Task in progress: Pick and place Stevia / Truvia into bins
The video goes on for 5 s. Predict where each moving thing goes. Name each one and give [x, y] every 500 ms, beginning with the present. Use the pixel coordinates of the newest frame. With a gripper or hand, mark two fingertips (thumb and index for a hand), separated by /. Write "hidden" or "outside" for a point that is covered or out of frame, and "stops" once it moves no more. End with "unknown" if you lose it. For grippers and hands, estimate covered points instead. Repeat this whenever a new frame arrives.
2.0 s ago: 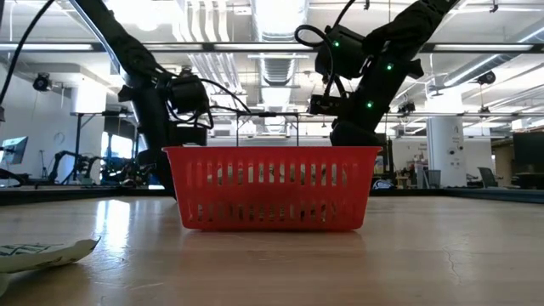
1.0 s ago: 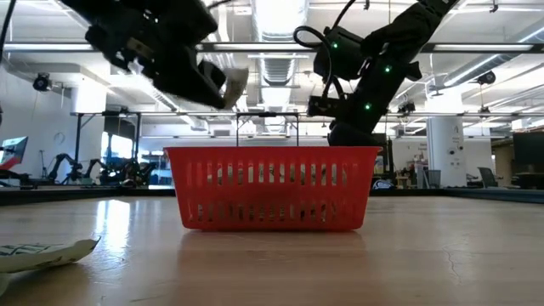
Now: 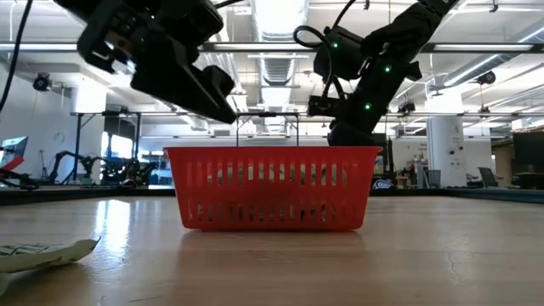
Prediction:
pale green sweetener packet: hidden hidden hidden hidden hidden hidden hidden [181, 88] [214, 107] hidden hidden
robot's left gripper: [230, 121]/[215, 114] [139, 142]/[123, 133] [0, 166]/outside outside outside outside outside [169, 81]/[169, 81] [224, 107]/[224, 107] [227, 112]/[219, 113] [89, 89]/[39, 62]
robot's right gripper: [323, 179]/[323, 178] [309, 148]/[309, 147] [316, 84]/[314, 84] [327, 97]/[325, 97] [328, 98]/[326, 99] [327, 98]/[326, 99] [317, 65]/[315, 68] outside outside outside outside

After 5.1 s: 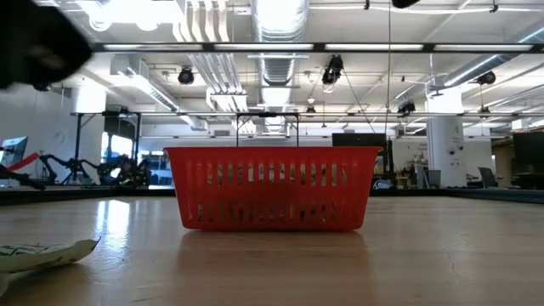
pale green sweetener packet: hidden hidden hidden hidden hidden hidden hidden [214, 108] [224, 123] hidden hidden
hand on the left: outside outside [20, 99]/[37, 94] outside outside outside outside outside [428, 164]/[427, 171] [440, 182]/[436, 188] outside
hand on the right: outside outside [53, 94]/[61, 100] [155, 113]/[159, 117] [239, 134]/[236, 141] [291, 126]/[288, 133] [354, 137]/[353, 144] [415, 141]/[415, 147] [474, 140]/[473, 146] [542, 133]/[542, 139] outside
robot's left gripper: [13, 83]/outside outside outside outside outside outside [55, 101]/[55, 101] [232, 86]/[232, 86] [236, 107]/[236, 108] [201, 101]/[186, 81] [86, 102]/[8, 53]

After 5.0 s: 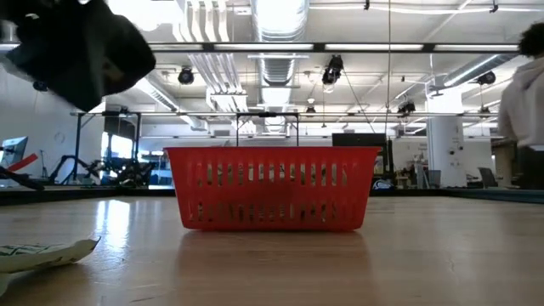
pale green sweetener packet: [2, 284] [2, 284] [40, 278] [79, 273] [117, 267] [77, 246] [37, 225] [18, 171] [98, 42] [227, 120] [258, 148]
pale green sweetener packet: [39, 256] [39, 256] [88, 252] [137, 249] [185, 246] [176, 248] [168, 250] [161, 252] stops
robot's left gripper: [86, 102]/[8, 53] outside [68, 264]/outside [225, 200]/[208, 205] [95, 181]/outside [102, 228]/[22, 244] [79, 266]/[59, 273] outside [110, 64]/[110, 64] [224, 131]/[224, 131] [240, 145]/[236, 148]

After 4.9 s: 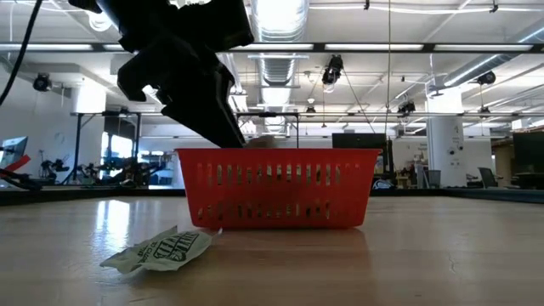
pale green sweetener packet: [161, 252] [161, 252] [161, 252] [161, 253] [173, 245] [203, 217] [233, 190] [247, 178] [239, 102] [301, 130] [301, 130]
robot's left gripper: [241, 148]/[238, 150] [198, 44]/[186, 30] outside outside outside outside outside outside outside outside outside
robot's right gripper: outside [168, 166]/[161, 158] [175, 185]/[159, 165] [159, 290]/[145, 245] [199, 279]/[189, 254] [216, 273]/[216, 273] [261, 157]/[261, 157] [262, 149]/[262, 149] [251, 75]/[251, 75] [305, 88]/[305, 88] [315, 69]/[315, 69]

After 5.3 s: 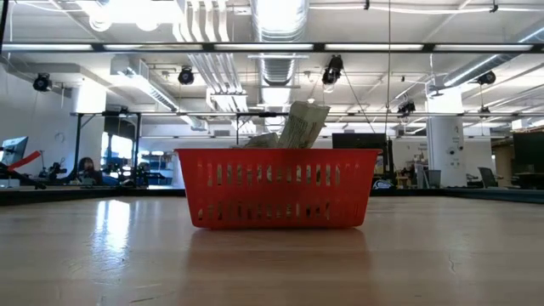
robot's left gripper: outside outside outside outside [217, 29]/[219, 23] [213, 49]/[213, 43] [194, 63]/[194, 56] [194, 60]/[193, 54] [190, 67]/[189, 60] [182, 69]/[179, 62] [172, 45]/[165, 38]
robot's right gripper: outside outside outside outside outside [456, 1]/[456, 1] [457, 10]/[457, 10] [447, 31]/[447, 31] [434, 63]/[434, 63] [425, 73]/[425, 73] [425, 87]/[425, 87]

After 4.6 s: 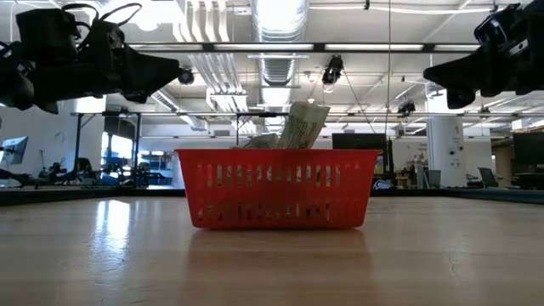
robot's left gripper: [182, 69]/[179, 62] [173, 50]/[168, 43] [173, 54]/[172, 46] [167, 55]/[164, 46] [161, 50]/[156, 42] [144, 44]/[138, 34] [144, 80]/[136, 72] [142, 90]/[134, 82] stops
robot's right gripper: [425, 75]/[425, 75] [425, 87]/[425, 87] stops

